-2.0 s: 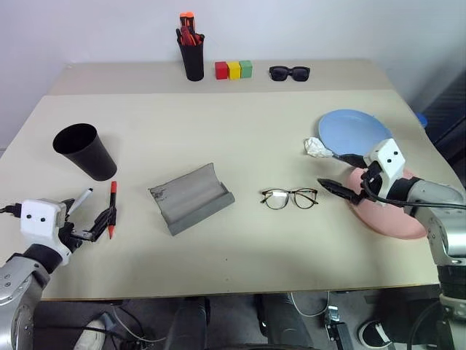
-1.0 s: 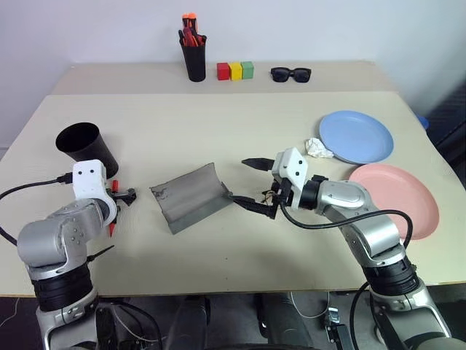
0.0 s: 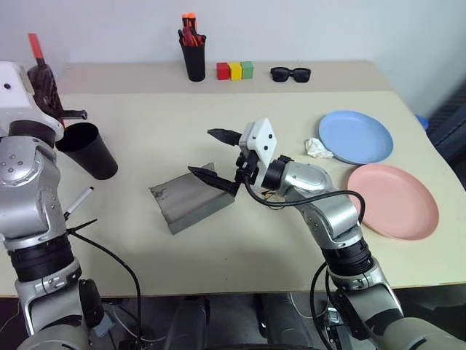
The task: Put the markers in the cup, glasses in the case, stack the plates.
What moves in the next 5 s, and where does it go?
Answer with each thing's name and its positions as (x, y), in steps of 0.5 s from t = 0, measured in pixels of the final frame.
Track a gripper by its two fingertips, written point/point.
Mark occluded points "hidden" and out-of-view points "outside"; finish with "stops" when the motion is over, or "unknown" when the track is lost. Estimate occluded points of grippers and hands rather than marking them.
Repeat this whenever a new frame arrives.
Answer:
red marker: (48, 80) (75, 121) (92, 146) (92, 146) (92, 146) hidden hidden (92, 146) stops
white marker: (74, 208) (74, 208) (74, 208) (74, 209) (85, 201) (140, 149) hidden hidden hidden hidden hidden
grey glasses case: (191, 198) (191, 198) (191, 198) (191, 198) (191, 198) (191, 198) (191, 198) (191, 198) (191, 198) (191, 198) (207, 175)
left gripper: (36, 64)/(46, 63) (32, 85)/(55, 82) (8, 119)/(34, 113) (46, 200)/(75, 203) (90, 184)/(95, 187) (132, 128)/(138, 132) (87, 110)/(104, 111) (42, 91)/(71, 90) (165, 155)/(191, 177) (189, 211)/(194, 222) (199, 192)/(203, 197)
right gripper: (207, 131)/(187, 167) (205, 134)/(186, 170) (203, 139)/(186, 175) (202, 154)/(189, 195) (202, 161)/(192, 202) (203, 147)/(190, 186) (197, 134)/(180, 172) (192, 120)/(170, 158) (202, 133)/(186, 173) (237, 161)/(229, 198) (280, 167)/(272, 202)

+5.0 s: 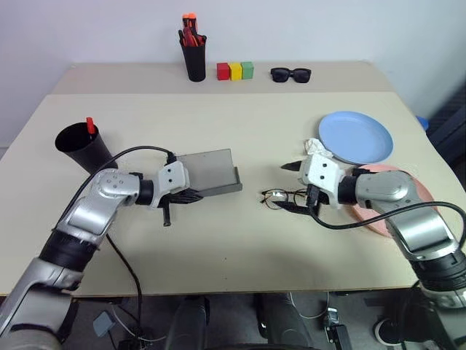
grey glasses case: (207, 175) (208, 177) (209, 177) (209, 177) (209, 177) (208, 183) (207, 195) (207, 203) stops
thin-framed eyeglasses: (290, 198) (288, 196) (248, 174) (198, 168) (208, 183) (208, 186) (206, 193) hidden hidden hidden hidden
blue plate: (355, 136) (355, 136) (355, 136) (355, 136) (355, 136) (355, 136) (354, 136) (351, 136) (387, 110) (387, 192) (391, 196)
left gripper: (199, 192)/(203, 197) (186, 180)/(193, 193) (155, 190)/(166, 203) (141, 186)/(151, 195) (151, 153)/(154, 155) (189, 150)/(192, 153) (201, 174)/(205, 178) (210, 174)/(212, 176) (212, 167)/(215, 169) (229, 154)/(232, 157) (206, 161)/(209, 163)
right gripper: (280, 167)/(272, 202) (286, 178)/(281, 194) (248, 163)/(247, 168) (201, 150)/(201, 163) (208, 147)/(206, 182) (244, 147)/(235, 182) (290, 146)/(279, 174) (329, 148)/(325, 157) (355, 137)/(352, 144) (380, 182)/(362, 204) (323, 149)/(309, 160)

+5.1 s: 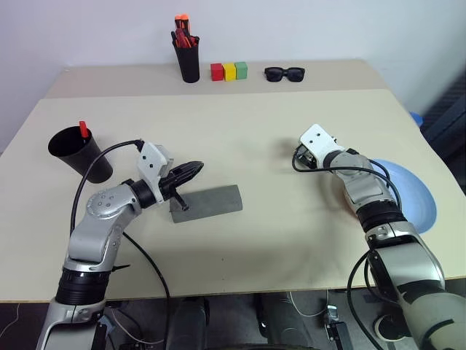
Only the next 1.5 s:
left gripper: (202, 162)/(204, 165) (192, 166)/(194, 169) (197, 165)/(199, 168) (186, 168)/(189, 170)
right gripper: (312, 143)/(298, 152) (348, 156)/(339, 165) (352, 141)/(331, 160) (320, 150)/(311, 158)

